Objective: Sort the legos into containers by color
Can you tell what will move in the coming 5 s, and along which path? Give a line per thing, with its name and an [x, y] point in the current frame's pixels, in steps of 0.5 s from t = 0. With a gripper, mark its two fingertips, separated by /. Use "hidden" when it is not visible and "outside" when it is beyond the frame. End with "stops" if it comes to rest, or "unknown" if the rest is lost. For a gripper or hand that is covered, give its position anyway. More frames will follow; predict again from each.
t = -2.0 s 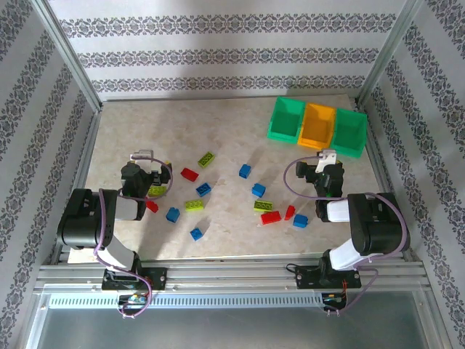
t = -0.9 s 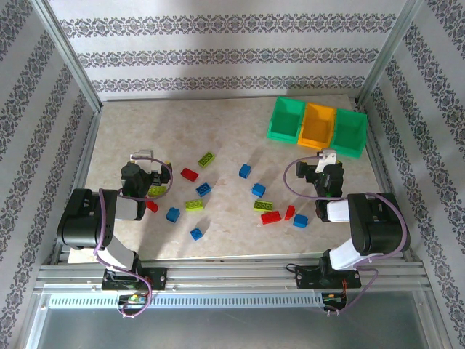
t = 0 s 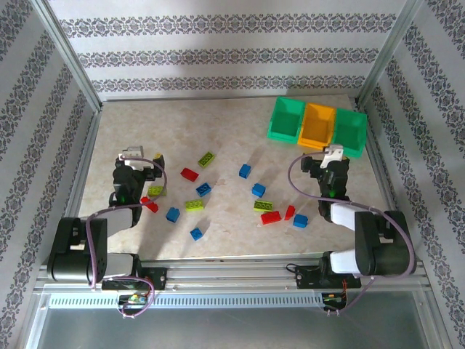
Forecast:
green and orange three-bin container: [318, 127] [318, 127] [318, 127] [311, 127] [290, 128] [270, 128] [257, 129] [253, 130] stops
robot's left gripper: [131, 154]/[157, 154] [125, 157]/[151, 154] [126, 156]/[151, 152] [126, 157]/[152, 152] [126, 158]/[151, 152] [127, 157]/[151, 151] [127, 157]/[151, 151] [127, 157]/[151, 151] [127, 158]/[150, 150] [122, 158]/[143, 148] [123, 160]/[143, 149]
robot's right gripper: [310, 153]/[335, 156] [316, 120]/[341, 128] [298, 121]/[317, 128] [292, 128]/[300, 131] [267, 132]/[272, 133] [244, 132]/[248, 133] [236, 135]/[242, 136] [230, 140]/[242, 141] [243, 139]/[260, 140] [286, 192]/[303, 197] [300, 223]/[316, 230]

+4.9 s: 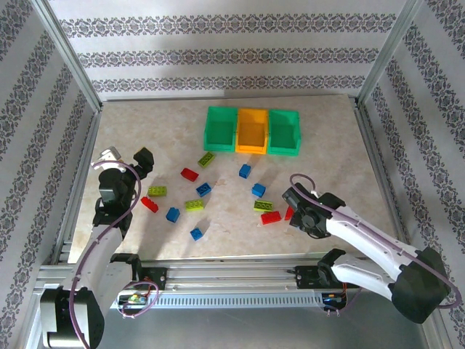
robot's left gripper: [123, 160]/[143, 149] [123, 160]/[143, 149] [122, 160]/[143, 149] [121, 161]/[141, 149] [119, 162]/[140, 149] [120, 164]/[141, 151] [121, 167]/[142, 154] [121, 167]/[142, 154] [119, 169]/[140, 155] [120, 172]/[140, 158] [123, 174]/[143, 160]
robot's right gripper: [300, 221]/[316, 227] [293, 218]/[309, 226] [292, 215]/[304, 220] [292, 218]/[299, 221] [290, 175]/[297, 177] [283, 130]/[289, 131] [283, 131]/[292, 132] [281, 129]/[295, 131] [253, 140]/[270, 140] [238, 164]/[256, 163] [239, 171]/[254, 172]

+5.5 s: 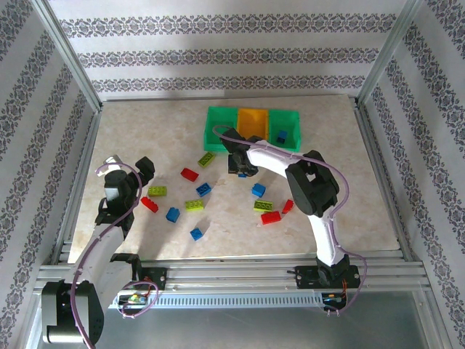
blue lego brick: [243, 172] hidden hidden hidden hidden hidden hidden [281, 142] hidden hidden [281, 142]
robot's left gripper: [125, 173]/[144, 160] [125, 173]/[144, 160] [125, 173]/[144, 160] [124, 172]/[144, 158] [124, 171]/[143, 158] [123, 171]/[143, 158] [123, 172]/[144, 158] [123, 173]/[144, 159] [123, 181]/[144, 166] [127, 183]/[148, 169] [128, 184]/[148, 169]
robot's right gripper: [236, 169]/[248, 170] [238, 170]/[245, 170] [251, 150]/[258, 150] [278, 129]/[285, 131] [277, 126]/[284, 127] [280, 128]/[287, 129] [278, 129]/[289, 130] [279, 133]/[290, 134] [275, 150]/[289, 152] [282, 196]/[298, 199] [283, 207]/[297, 212]

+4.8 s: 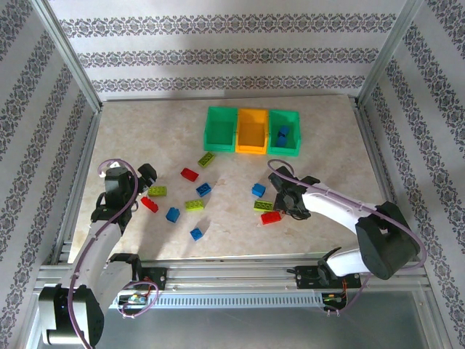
robot's right gripper: [282, 207]/[299, 211] [284, 208]/[295, 211] [284, 207]/[289, 208] [266, 163]/[271, 164] [256, 128]/[260, 128] [252, 130]/[258, 130] [249, 134]/[259, 133] [242, 133]/[255, 131] [251, 158]/[270, 157] [266, 187]/[292, 188] [262, 210]/[287, 210]

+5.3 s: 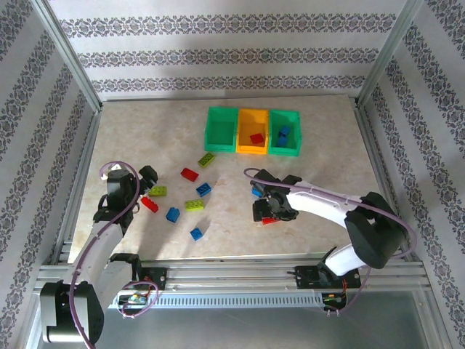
small red lego brick: [256, 138] hidden hidden hidden [256, 138] hidden hidden hidden hidden hidden [251, 128]
long red lego brick: [271, 217] hidden hidden hidden hidden [254, 142] [255, 142] hidden hidden hidden hidden
robot's left gripper: [130, 186]/[149, 171] [128, 189]/[148, 174] [127, 193]/[148, 178] [128, 194]/[149, 179] [131, 190]/[151, 176] [139, 187]/[159, 173] [144, 186]/[164, 173] [151, 186]/[172, 174] [158, 194]/[178, 180] [158, 196]/[176, 182] [156, 194]/[173, 182]
robot's right gripper: [261, 216]/[283, 215] [261, 220]/[278, 219] [257, 205]/[272, 204] [250, 149]/[264, 149] [248, 133]/[262, 131] [244, 135]/[262, 132] [242, 131]/[263, 128] [240, 127]/[266, 124] [249, 134]/[275, 133] [251, 137]/[277, 137] [252, 140]/[278, 141]

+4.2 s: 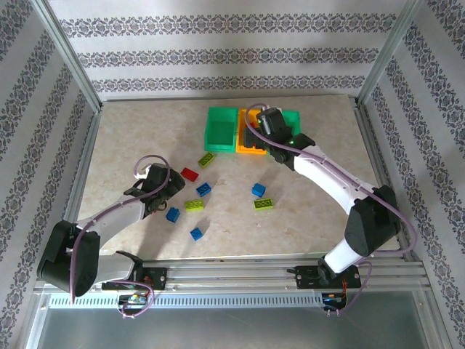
robot's left gripper: [158, 195]/[177, 181] [156, 197]/[175, 184] [159, 185]/[176, 176] [157, 185]/[172, 178] [159, 183]/[167, 180] [160, 178]/[167, 175] [196, 135]/[203, 134] [214, 130]/[220, 130] [217, 132]/[227, 132] [210, 129]/[228, 129] [189, 150]/[212, 153]
robot's right gripper: [250, 134]/[277, 134] [251, 138]/[278, 138] [251, 142]/[278, 143] [254, 144]/[280, 146] [258, 147]/[285, 149] [269, 157]/[295, 163] [281, 158]/[306, 167] [281, 158]/[306, 169] stops

